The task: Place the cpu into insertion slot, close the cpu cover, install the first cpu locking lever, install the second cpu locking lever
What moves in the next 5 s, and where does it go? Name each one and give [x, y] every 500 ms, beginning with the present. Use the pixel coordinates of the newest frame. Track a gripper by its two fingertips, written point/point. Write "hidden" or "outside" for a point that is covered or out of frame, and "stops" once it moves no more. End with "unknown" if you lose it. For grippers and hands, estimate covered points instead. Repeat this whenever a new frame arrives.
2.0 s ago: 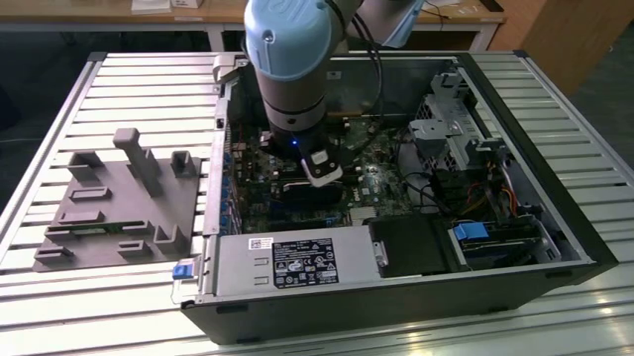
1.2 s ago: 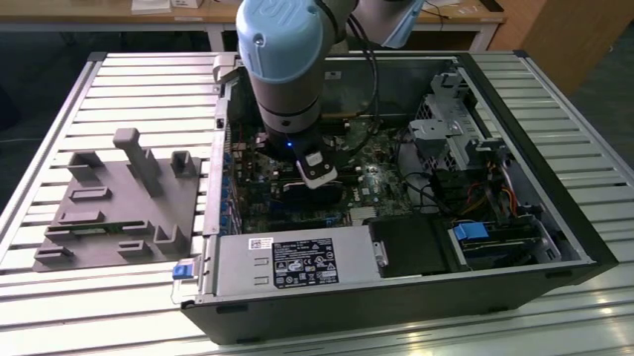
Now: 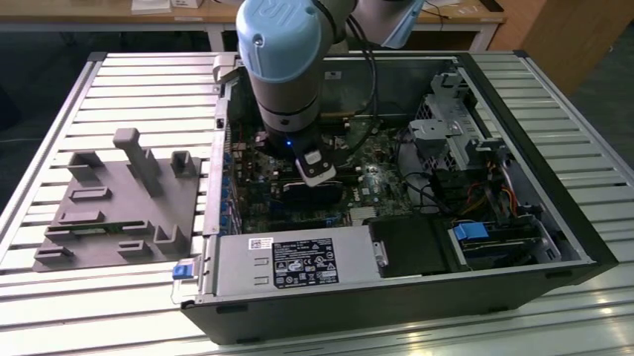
gripper: [300, 168]/[299, 168] [299, 169]/[299, 169] [299, 169]/[299, 169] [298, 169]/[298, 169] [298, 168]/[298, 168] [298, 163]/[298, 163] [299, 159]/[298, 159] [301, 160]/[300, 160] [308, 160]/[308, 160] [316, 159]/[316, 159] [321, 159]/[321, 159]

